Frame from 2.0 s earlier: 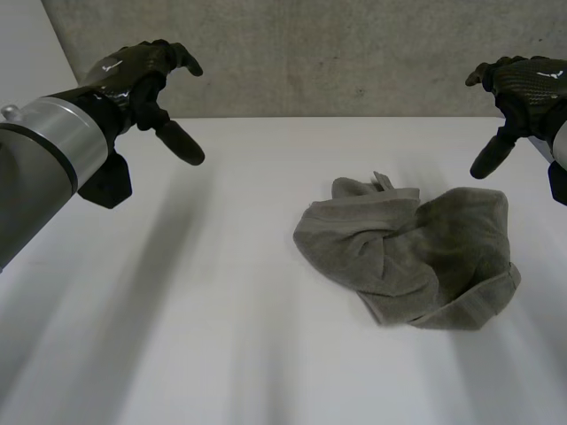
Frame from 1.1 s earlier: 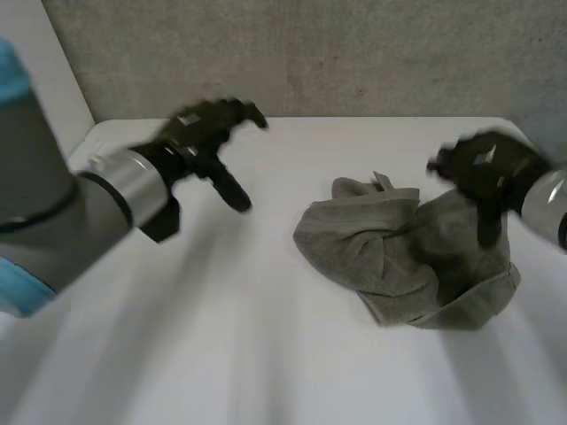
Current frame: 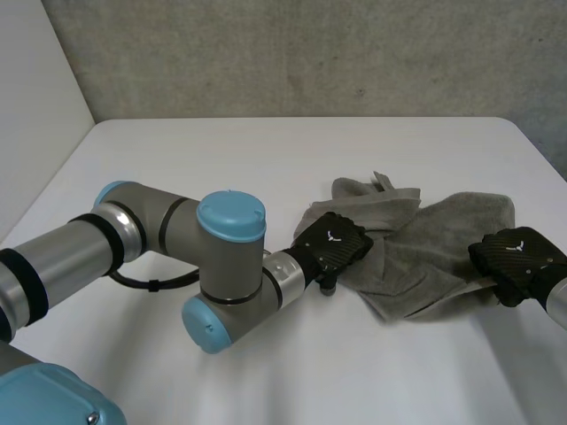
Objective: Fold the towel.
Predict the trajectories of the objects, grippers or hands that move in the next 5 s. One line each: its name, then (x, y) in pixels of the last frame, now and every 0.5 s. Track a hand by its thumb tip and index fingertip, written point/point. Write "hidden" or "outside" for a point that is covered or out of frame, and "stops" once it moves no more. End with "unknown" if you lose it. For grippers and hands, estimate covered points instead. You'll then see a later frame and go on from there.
grey towel: (410, 251) (410, 251) (379, 245) (332, 262) (303, 110) (281, 185) (286, 218) (287, 223) stops
left robot hand: (328, 291)/(364, 254) (336, 282)/(361, 258) (292, 226)/(315, 200) (232, 268)/(249, 247) (155, 71)/(173, 66) (175, 181)/(189, 161) (184, 232)/(201, 210) (191, 224)/(207, 194) (185, 264)/(201, 235) (179, 285)/(194, 261) (176, 263)/(187, 244)
right robot hand: (497, 294)/(480, 271) (494, 297)/(476, 275) (484, 248)/(463, 231) (448, 264)/(427, 247) (434, 68)/(412, 63) (390, 187)/(368, 169) (421, 230)/(407, 210) (429, 242)/(416, 223) (427, 253)/(413, 234) (426, 257)/(413, 239) (421, 262)/(408, 244)

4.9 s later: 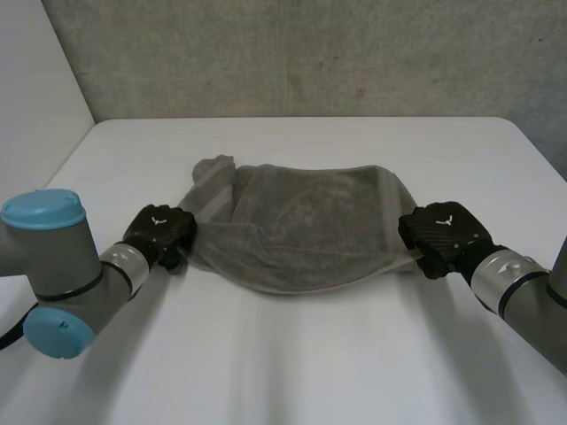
grey towel: (291, 226) (291, 220) (291, 222) (300, 144) (299, 76) (305, 9) (283, 192) (290, 207) (288, 209) (292, 216) (296, 223)
left robot hand: (177, 268)/(188, 250) (174, 243)/(182, 223) (175, 256)/(183, 238) (94, 72)/(98, 44) (94, 27)/(102, 13) (112, 0)/(124, 0) (166, 207)/(175, 185) (168, 252)/(180, 232) (152, 259)/(164, 238) (144, 256)/(154, 234) (140, 253)/(150, 230)
right robot hand: (421, 264)/(408, 246) (423, 252)/(411, 235) (425, 252)/(413, 235) (515, 87)/(499, 60) (503, 34)/(486, 21) (484, 0)/(468, 0) (412, 199)/(395, 178) (421, 250)/(406, 233) (430, 247)/(415, 230) (444, 259)/(431, 241) (454, 277)/(434, 246)

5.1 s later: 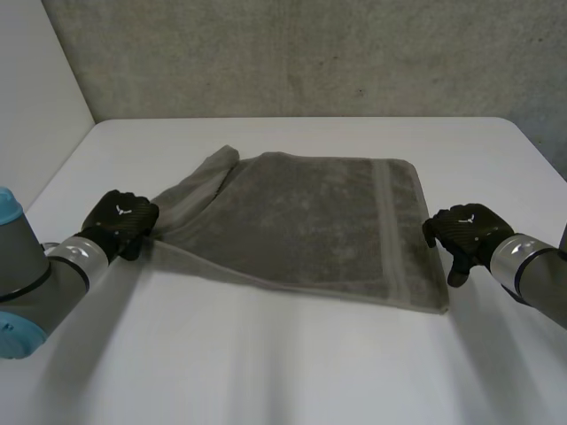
left robot hand: (141, 252)/(151, 229) (147, 258)/(156, 238) (144, 244)/(152, 225) (145, 248)/(154, 230) (146, 251)/(155, 235) (147, 255)/(156, 240) (149, 257)/(157, 243) stops
right robot hand: (455, 282)/(431, 244) (435, 321)/(403, 274) (440, 307)/(410, 268) (442, 308)/(413, 270) (443, 308)/(415, 272) (446, 308)/(419, 273) (451, 308)/(423, 269) (450, 309)/(422, 274) (448, 310)/(420, 280) (445, 313)/(420, 283) (449, 268)/(436, 259)

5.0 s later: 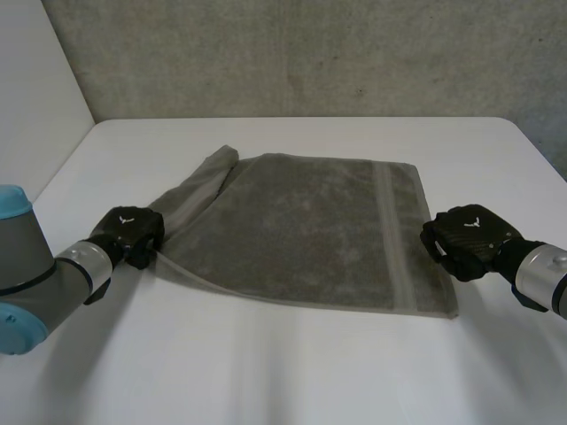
right robot hand: (449, 268)/(436, 259) (462, 322)/(421, 285) (461, 323)/(423, 289) (458, 312)/(427, 288) (453, 299)/(433, 284) (443, 306)/(410, 269) (415, 285)/(396, 239) (388, 305)/(369, 261) (386, 307)/(368, 269) stops

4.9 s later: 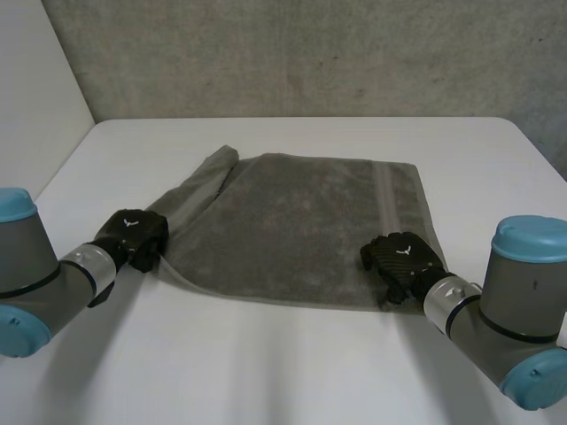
grey towel: (299, 230) (299, 229) (300, 225) (311, 219) (307, 202) (294, 184) (300, 221) (298, 218) (294, 209) (289, 236) (284, 234)
left robot hand: (155, 264)/(163, 251) (155, 264)/(163, 251) (153, 244)/(161, 230) (148, 168)/(158, 155) (166, 135)/(174, 118) (164, 163)/(171, 147) (162, 260)/(171, 242) (150, 260)/(158, 244) (126, 223)/(134, 206) (116, 207)/(125, 194) (167, 188)/(176, 174)
right robot hand: (384, 305)/(367, 267) (384, 297)/(370, 275) (399, 260)/(387, 242) (444, 186)/(430, 174) (410, 142)/(395, 125) (387, 178)/(367, 159) (389, 243)/(369, 226) (401, 240)/(386, 226) (425, 218)/(410, 205) (439, 200)/(423, 192) (396, 190)/(382, 180)

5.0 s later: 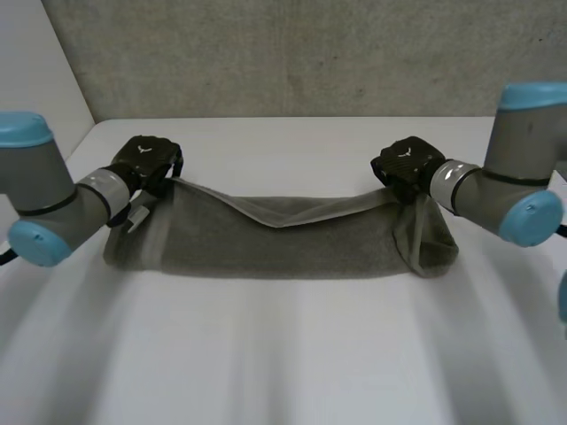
left robot hand: (167, 188)/(176, 174) (166, 193)/(173, 179) (162, 179)/(170, 143) (170, 228)/(180, 190) (171, 239)/(181, 201) (173, 243)/(182, 205) (171, 250)/(180, 213) (167, 257)/(177, 222) (160, 260)/(167, 230) (159, 261)/(159, 231) (159, 261)/(159, 231)
right robot hand: (396, 190)/(382, 180) (393, 192)/(379, 178) (416, 147)/(397, 79) (429, 243)/(405, 181) (445, 237)/(419, 177) (440, 254)/(421, 200) (437, 259)/(421, 208) (435, 258)/(422, 210) (439, 255)/(427, 207) (454, 251)/(442, 203) (470, 241)/(456, 190)

